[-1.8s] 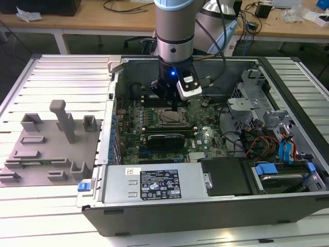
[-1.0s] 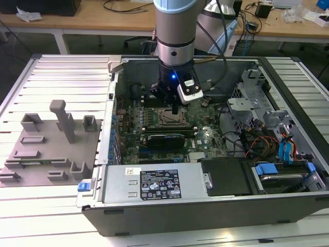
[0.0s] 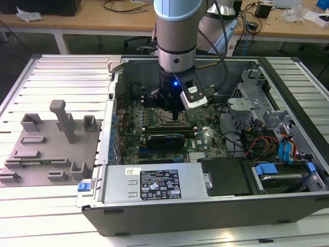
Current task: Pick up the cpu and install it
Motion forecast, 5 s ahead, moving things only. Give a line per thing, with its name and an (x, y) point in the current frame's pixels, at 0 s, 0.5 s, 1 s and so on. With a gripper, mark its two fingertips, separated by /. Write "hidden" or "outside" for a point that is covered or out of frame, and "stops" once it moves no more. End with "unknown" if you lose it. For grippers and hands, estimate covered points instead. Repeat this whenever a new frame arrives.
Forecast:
gripper: (175, 118)/(175, 118) (176, 120)/(175, 120) (174, 120)/(174, 120) (173, 121)/(172, 121) (170, 122)/(170, 122) stops

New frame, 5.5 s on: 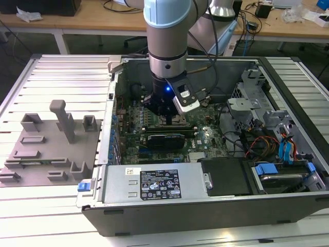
gripper: (169, 123)/(169, 123) (167, 124)/(167, 124) (165, 125)/(165, 125) (163, 125)/(163, 125) (162, 126)/(162, 126) stops

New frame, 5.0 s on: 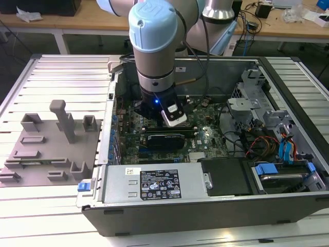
gripper: (160, 125)/(160, 125) (160, 125)/(160, 125) (160, 125)/(160, 125) (160, 124)/(160, 124) (160, 124)/(160, 124) (160, 124)/(160, 124) (160, 120)/(160, 120) (160, 115)/(160, 115) (161, 112)/(161, 112) (165, 112)/(165, 112) (169, 113)/(169, 113)

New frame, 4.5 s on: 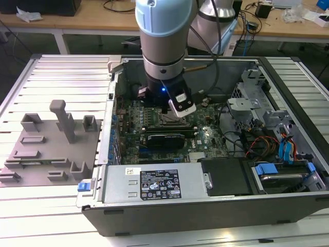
gripper: (165, 112)/(165, 112) (169, 113)/(169, 113) (170, 115)/(170, 115) (170, 119)/(169, 119) (168, 121)/(167, 121) (163, 124)/(163, 124) (160, 125)/(160, 125) stops

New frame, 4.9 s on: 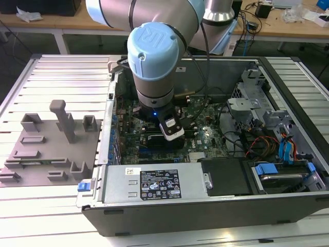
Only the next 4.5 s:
gripper: (158, 125)/(158, 125) (158, 125)/(157, 125) (158, 126)/(157, 126) (158, 125)/(158, 125) (158, 120)/(158, 120) (159, 118)/(159, 118) (164, 121)/(164, 121) (171, 118)/(171, 118) (172, 114)/(172, 114) (175, 111)/(175, 111)

